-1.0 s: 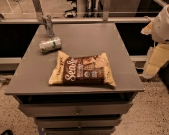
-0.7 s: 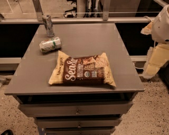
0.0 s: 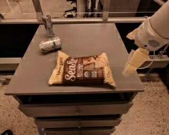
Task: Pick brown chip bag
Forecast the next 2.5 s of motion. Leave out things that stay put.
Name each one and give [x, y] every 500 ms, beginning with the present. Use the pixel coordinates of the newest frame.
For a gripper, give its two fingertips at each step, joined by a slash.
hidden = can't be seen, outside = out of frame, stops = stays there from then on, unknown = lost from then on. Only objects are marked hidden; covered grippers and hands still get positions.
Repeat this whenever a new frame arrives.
brown chip bag: [82, 70] [82, 70] [82, 70] [82, 68] [83, 64] [83, 60]
robot gripper: [126, 74]/[127, 36] [115, 75]/[118, 41] [104, 75]/[109, 45] [97, 73]/[102, 48] [96, 65]/[101, 49] [96, 58]/[99, 49]

